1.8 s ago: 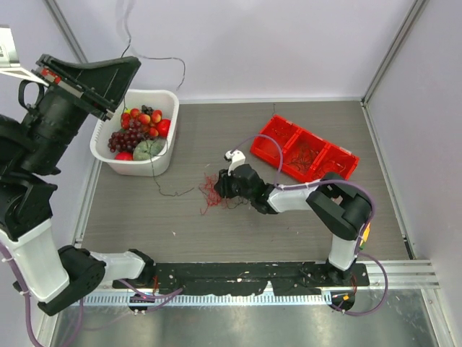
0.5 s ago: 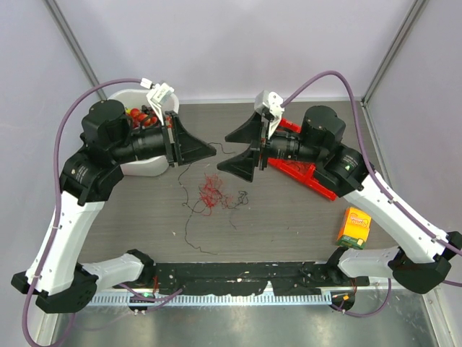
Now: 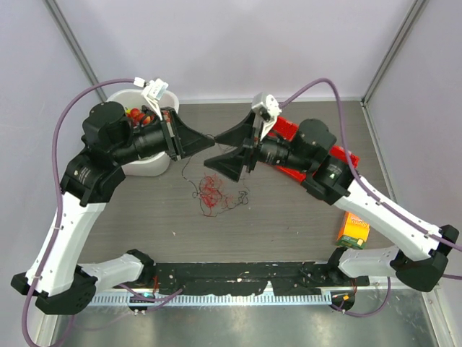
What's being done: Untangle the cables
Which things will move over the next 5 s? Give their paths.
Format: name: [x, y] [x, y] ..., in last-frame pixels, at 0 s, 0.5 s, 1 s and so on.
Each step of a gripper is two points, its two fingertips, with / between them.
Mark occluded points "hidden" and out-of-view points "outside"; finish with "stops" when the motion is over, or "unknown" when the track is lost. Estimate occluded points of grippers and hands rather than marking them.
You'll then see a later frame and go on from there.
thin black cable: [214, 171] [207, 178] [201, 179] [213, 170] [219, 173] [218, 184] [219, 180] [212, 184] [208, 186] [210, 189] [218, 188]
robot's left gripper: [213, 141]/[213, 141] [209, 134]/[210, 134] [207, 131]/[208, 131] [191, 138]/[207, 140] [184, 162]/[201, 170] [213, 154]/[219, 157] [219, 162]/[224, 166] [225, 170]/[225, 170] [217, 175]/[217, 175] [213, 179]/[215, 181] [214, 169]/[222, 176]
robot's right gripper: [204, 161]/[213, 139] [180, 161]/[193, 146] [182, 153]/[186, 150] [193, 149]/[193, 149] [216, 146]/[216, 146] [210, 151]/[210, 151] [210, 152]/[210, 152] [209, 148]/[209, 148] [217, 150]/[217, 150] [220, 168]/[220, 168] [224, 160]/[224, 160]

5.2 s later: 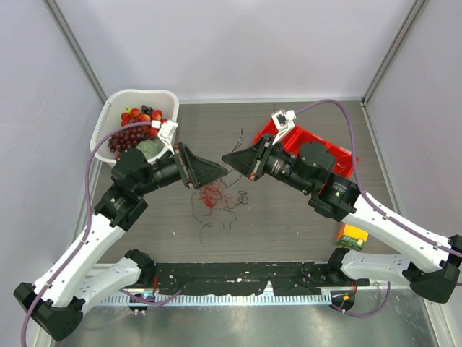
thin black cable: [220, 189] [223, 184] [223, 186] [214, 199] [208, 202] [204, 203] [204, 205] [205, 205] [207, 195] stops
robot's left gripper: [220, 166]/[226, 170] [224, 163]/[226, 164] [226, 171]/[226, 172] [218, 186]/[219, 186] [212, 181]/[212, 181] [214, 182]/[214, 182] [215, 182]/[215, 182] [213, 181]/[214, 181] [212, 184]/[212, 184] stops
robot's right gripper: [223, 157]/[223, 157] [223, 157]/[223, 157] [223, 160]/[223, 160] [213, 180]/[214, 185] [244, 186]/[255, 180] [210, 199]/[219, 177] [208, 193]/[214, 181] [210, 186]/[210, 186] [225, 192]/[238, 168] [197, 204]/[205, 173] [201, 196]/[207, 181]

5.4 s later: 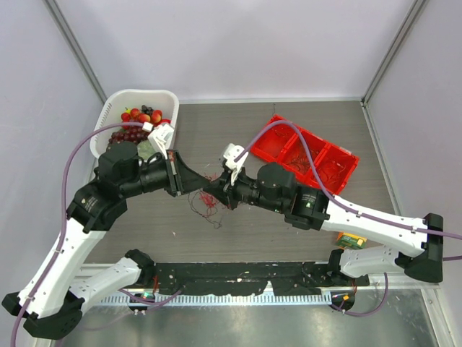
thin black cable: [207, 197] [212, 187] [252, 141] [285, 107] [277, 128] [270, 138] [270, 135] [272, 134] [273, 137] [270, 139] [268, 140]
robot's left gripper: [209, 182]/[209, 182] [191, 179]/[206, 183] [165, 173]/[186, 176] [167, 173]/[189, 177] [170, 175]/[193, 179] [180, 185]/[201, 188] [184, 191]/[204, 192] [187, 201]/[206, 200] [187, 206]/[206, 204] [191, 208]/[209, 205] [193, 206]/[211, 204]
robot's right gripper: [204, 186]/[204, 186] [211, 175]/[211, 175] [267, 115]/[267, 115] [288, 94]/[288, 94] [286, 111]/[286, 111] [277, 129]/[277, 129] [278, 134]/[278, 134] [274, 135]/[281, 135] [276, 120]/[288, 120] [281, 118]/[291, 119] [259, 139]/[274, 136]

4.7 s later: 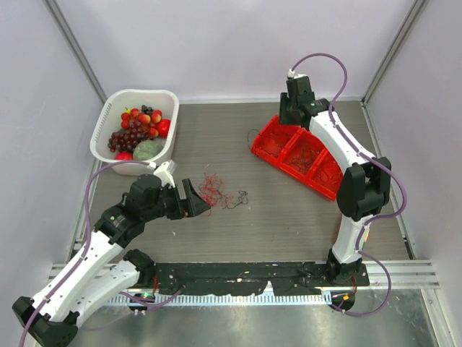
thin black cable: [269, 140] [268, 140] [268, 140] [268, 140] [269, 138] [271, 135] [275, 134] stops
robot's right gripper: [281, 120]/[290, 121] [248, 145]/[263, 140] [252, 158]/[266, 151] [271, 141]/[271, 141] [274, 136]/[274, 136] [271, 132]/[278, 131] [264, 136]/[277, 132] [244, 165]/[253, 155] [251, 172]/[259, 162] [256, 167]/[258, 164] [255, 150]/[255, 150]

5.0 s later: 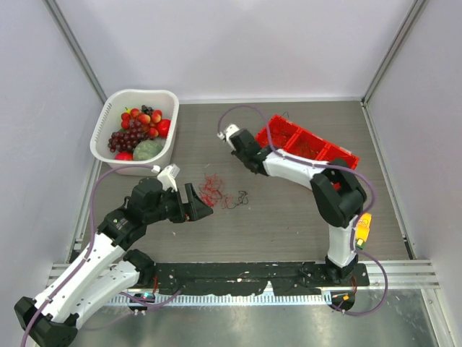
robot's left gripper: [195, 212]/[212, 210] [196, 212]/[213, 210] [198, 209]/[215, 206] [233, 158]/[243, 157] [243, 153]/[255, 153] [249, 152]/[259, 152] [257, 147]/[257, 147] [265, 136]/[266, 136] [272, 136]/[272, 136] [267, 141]/[267, 141] [266, 144]/[267, 144]
robot's right gripper: [255, 154]/[255, 154] [274, 135]/[274, 135] [275, 136]/[275, 136] [270, 129]/[270, 129] [269, 127]/[269, 127] [269, 129]/[269, 129] [268, 128]/[268, 128] [268, 125]/[268, 125] [279, 125]/[279, 125] [270, 128]/[270, 128] [262, 107]/[262, 107]

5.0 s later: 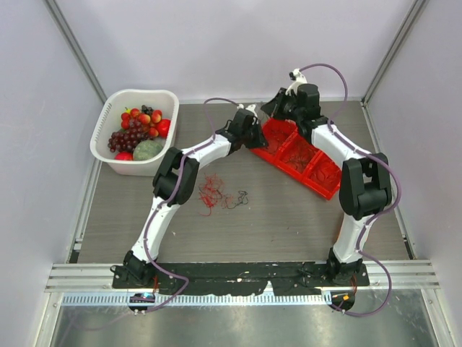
thin black cable: [271, 130] [271, 129] [276, 135] stops
thin black cable: [237, 199] [237, 199] [237, 199] [237, 199] [237, 199] [237, 199] [237, 199] [237, 199] [236, 199] [243, 186] [250, 152]
thin red cable: [213, 193] [213, 193] [213, 193] [213, 193] [213, 193] [213, 193] [213, 193] [213, 193] [214, 193] [224, 192] [230, 194]
robot's left gripper: [266, 143]/[267, 143] [265, 144]/[266, 144] [265, 143]/[265, 143] [264, 143]/[264, 143] [259, 133]/[271, 130] [230, 146]/[245, 145] [198, 194]/[215, 194] [212, 200]/[225, 198] [212, 203]/[223, 201] [206, 203]/[214, 201] [204, 204]/[211, 202]
robot's right gripper: [263, 108]/[263, 108] [260, 104]/[260, 104] [277, 124]/[277, 124] [276, 131]/[276, 131] [274, 131]/[274, 131] [270, 136]/[272, 136] [271, 125]/[290, 126] [249, 194]/[261, 194] [240, 198]/[244, 199] [251, 186]/[251, 186] [263, 144]/[263, 144]

